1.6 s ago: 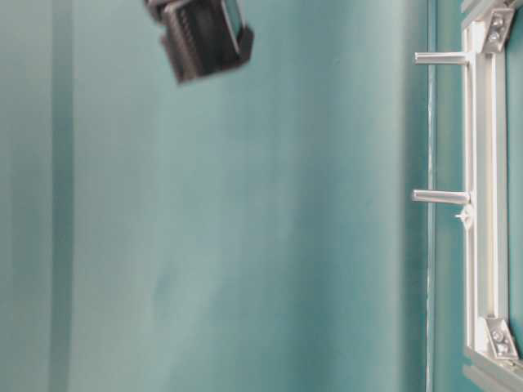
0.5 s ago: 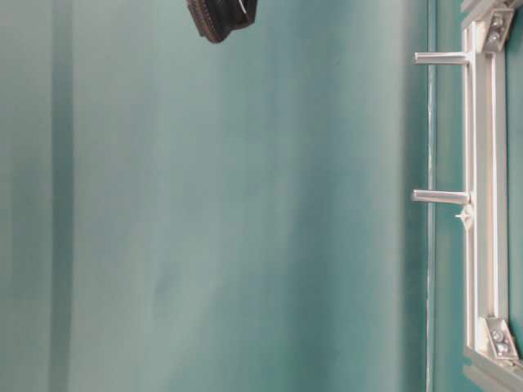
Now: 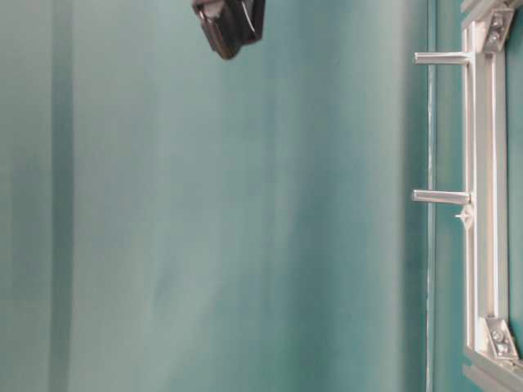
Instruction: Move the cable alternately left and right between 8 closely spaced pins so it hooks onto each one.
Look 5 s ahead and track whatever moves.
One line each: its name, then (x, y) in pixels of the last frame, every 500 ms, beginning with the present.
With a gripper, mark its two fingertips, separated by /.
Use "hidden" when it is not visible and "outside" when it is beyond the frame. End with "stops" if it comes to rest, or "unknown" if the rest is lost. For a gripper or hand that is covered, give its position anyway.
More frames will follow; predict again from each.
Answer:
robot's right gripper: outside outside (499, 44)/(500, 22) (512, 114)/(514, 91) (519, 120)/(521, 96) outside outside outside outside outside outside

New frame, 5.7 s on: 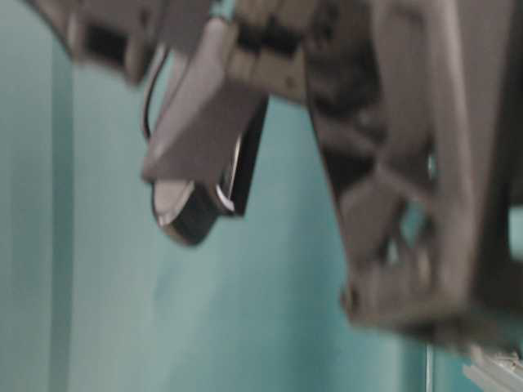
robot's right gripper: outside outside outside outside outside outside outside outside (509, 310)/(511, 284) (519, 366)/outside outside/(520, 374)

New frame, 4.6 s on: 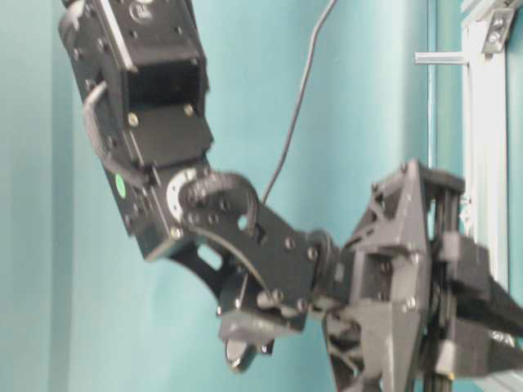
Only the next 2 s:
robot's right gripper: (520, 375)/outside outside/(521, 381) outside outside outside

